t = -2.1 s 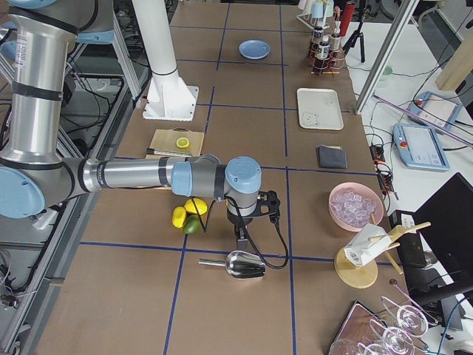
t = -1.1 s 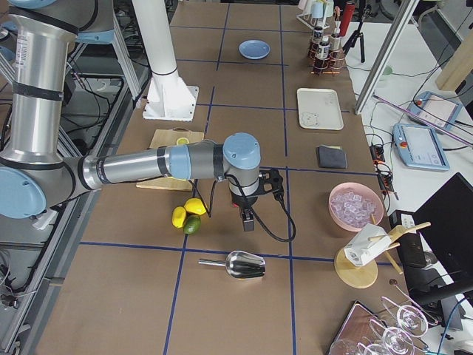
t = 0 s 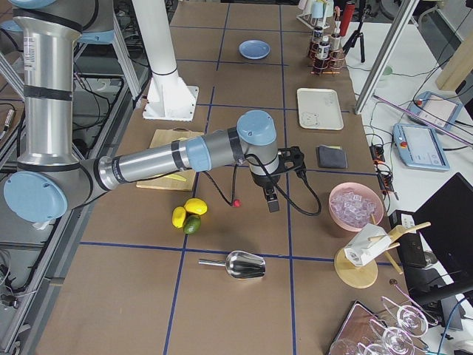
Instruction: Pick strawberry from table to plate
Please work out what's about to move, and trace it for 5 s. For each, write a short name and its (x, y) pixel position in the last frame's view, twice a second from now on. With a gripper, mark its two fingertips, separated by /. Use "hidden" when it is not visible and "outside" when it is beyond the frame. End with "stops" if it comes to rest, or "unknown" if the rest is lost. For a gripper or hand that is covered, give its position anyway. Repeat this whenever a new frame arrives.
blue plate: (254, 50) (254, 50) (254, 50) (254, 50) (254, 50) (253, 50) (254, 57) (258, 76) (258, 91) (254, 98) (249, 104)
robot's left gripper: outside (276, 8)/(269, 12) (265, 23)/(261, 26) (258, 38)/(256, 40) (255, 43)/(253, 45) (255, 45)/(254, 46) (258, 47)/(258, 47) (267, 63)/(267, 63) (253, 91)/(253, 91) (250, 94)/(250, 95) (249, 92)/(249, 95)

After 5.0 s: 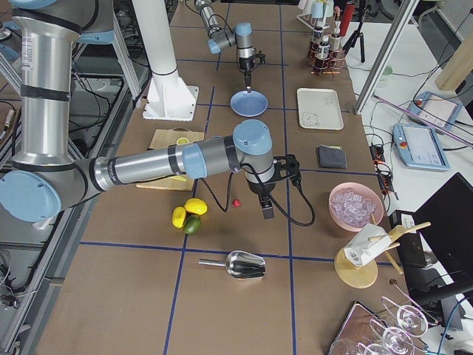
red strawberry: (236, 203) (236, 203) (236, 203) (236, 203) (236, 203) (236, 203) (236, 203) (236, 203) (236, 203) (241, 167) (247, 121)
robot's left gripper: (249, 93)/(249, 95) (263, 68)/(259, 74) (281, 28)/(277, 35) (282, 3)/(279, 10) outside/(270, 0) stops
robot's right gripper: (264, 190)/(269, 215) (266, 187)/(272, 211) (265, 176)/(274, 199) (260, 151)/(267, 171) (248, 150)/(253, 168) (239, 171)/(243, 189) (238, 190)/(243, 207) (238, 195)/(242, 209) (238, 197)/(240, 202) (246, 160)/(248, 165) (254, 110)/(255, 115)

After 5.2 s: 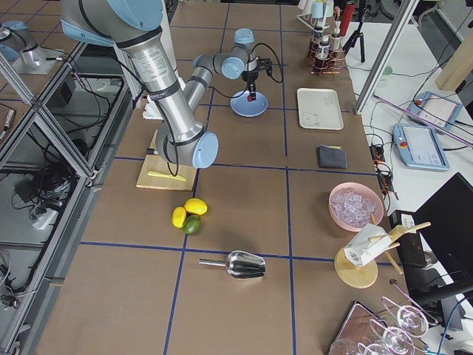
robot's right gripper: (253, 98)/(254, 102) (252, 95)/(252, 99) (251, 101)/(251, 104) (251, 101)/(251, 104) (251, 102)/(251, 105) (252, 102)/(252, 105) (253, 91)/(253, 102) (273, 102)/(277, 114) (294, 152)/(305, 167) (271, 211)/(278, 234) (247, 231)/(250, 255)

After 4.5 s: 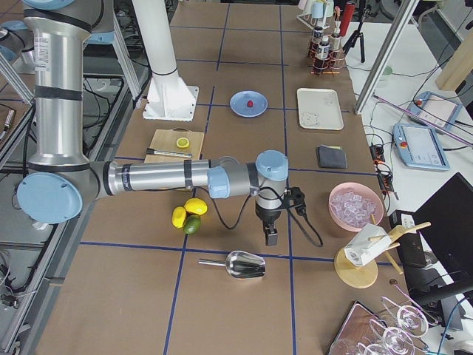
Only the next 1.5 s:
robot's right gripper: (269, 215)/(275, 237) (246, 230)/(250, 255) stops

